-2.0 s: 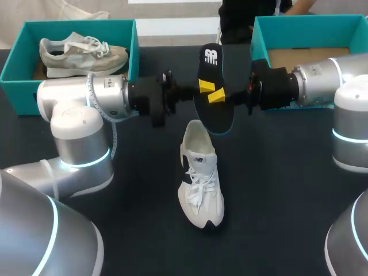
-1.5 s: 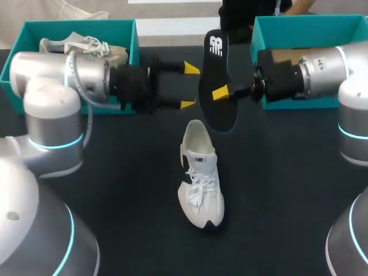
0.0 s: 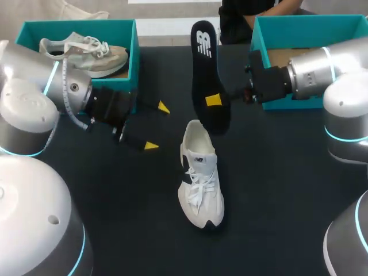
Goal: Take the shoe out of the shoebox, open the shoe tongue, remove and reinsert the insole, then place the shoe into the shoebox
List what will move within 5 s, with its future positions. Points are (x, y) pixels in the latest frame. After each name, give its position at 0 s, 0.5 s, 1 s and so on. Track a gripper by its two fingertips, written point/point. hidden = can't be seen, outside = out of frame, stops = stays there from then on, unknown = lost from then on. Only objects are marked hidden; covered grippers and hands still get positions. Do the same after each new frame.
black insole: (209, 81) (200, 88) (190, 96) (187, 104) (193, 111) (195, 113) (196, 105) (196, 112) (196, 122) (196, 126) (197, 130)
robot's left gripper: (167, 118)/(158, 147) (168, 133)/(159, 161) (172, 134)/(164, 162) (173, 134)/(167, 162) (174, 133)/(169, 161) (177, 134)/(173, 161) (177, 137)/(172, 165) stops
robot's right gripper: (206, 104)/(206, 104) (201, 105)/(201, 105) (186, 115)/(186, 114) (186, 127)/(186, 126) (192, 137)/(192, 136) (193, 137)/(193, 137) (193, 128)/(193, 128) (193, 133)/(193, 132) (192, 146)/(192, 146) (194, 148)/(194, 147) (195, 153)/(195, 153)

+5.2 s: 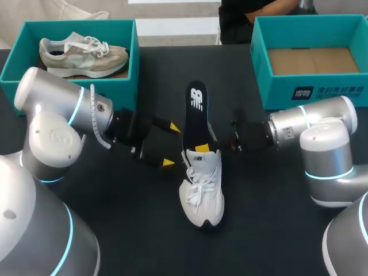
black insole: (198, 131) (200, 130) (202, 129) (199, 132) (199, 138) (200, 138) (202, 137) (203, 136) (203, 140) (203, 146) (203, 148)
robot's right gripper: (196, 154)/(196, 154) (196, 152)/(197, 150) (198, 145)/(199, 141) (200, 139)/(200, 139) (199, 153)/(200, 153) (201, 144)/(202, 144) (203, 150)/(203, 149) (203, 143)/(203, 140) (203, 140)/(203, 140) (201, 151)/(201, 151) (200, 138)/(201, 136)

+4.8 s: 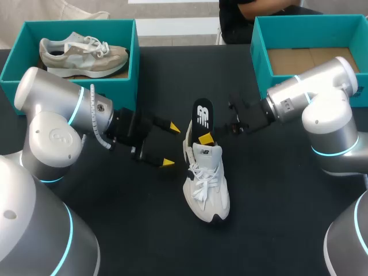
black insole: (204, 147) (203, 150) (203, 153) (202, 156) (202, 159) (202, 158) (202, 156) (202, 156) (202, 161) stops
robot's right gripper: (200, 145)/(201, 142) (199, 141)/(199, 141) (197, 146)/(198, 146) (198, 138)/(198, 138) (197, 147)/(197, 148) (198, 135)/(198, 135) (197, 143)/(198, 143) (199, 148)/(199, 148) (196, 155)/(196, 156) (194, 151)/(197, 153) (198, 145)/(199, 145)

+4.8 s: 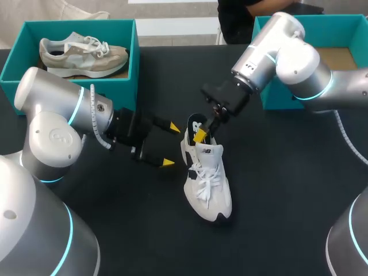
robot's left gripper: (177, 137)/(173, 164) (177, 137)/(173, 164) (177, 137)/(173, 164) (177, 137)/(173, 164) (177, 137)/(173, 164) (177, 137)/(173, 164) (177, 137)/(173, 164) (177, 137)/(173, 164) (178, 137)/(173, 165) (162, 125)/(157, 153) (149, 113)/(141, 140)
robot's right gripper: (196, 145)/(199, 147) (197, 151)/(198, 152) (195, 154)/(198, 155) (196, 145)/(199, 146) (197, 138)/(200, 139) (196, 151)/(197, 151) (193, 138)/(197, 139) (194, 113)/(200, 115) (209, 115)/(210, 115) (212, 120)/(212, 120) (214, 119)/(214, 119)

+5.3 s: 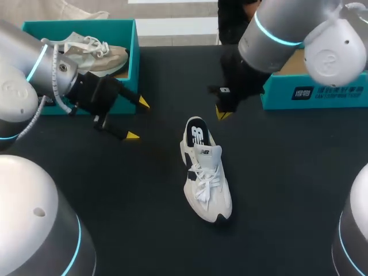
robot's right gripper: (219, 119)/(219, 119) (207, 125)/(207, 125) (206, 129)/(206, 129) (198, 143)/(198, 143) (197, 153)/(197, 153) (199, 142)/(199, 142) (199, 140)/(199, 140) (198, 146)/(198, 146) (194, 134)/(194, 134) (190, 136)/(190, 136) (194, 142)/(194, 142)

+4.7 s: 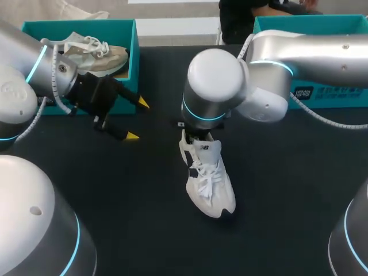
robot's right gripper: (192, 136)/(192, 136) (194, 146)/(194, 146) (196, 158)/(196, 158) (198, 154)/(198, 154) (190, 140)/(190, 140) (193, 137)/(193, 137) (191, 133)/(191, 133) (191, 132)/(191, 132) (188, 135)/(188, 135) (188, 140)/(188, 140) (191, 144)/(191, 144)

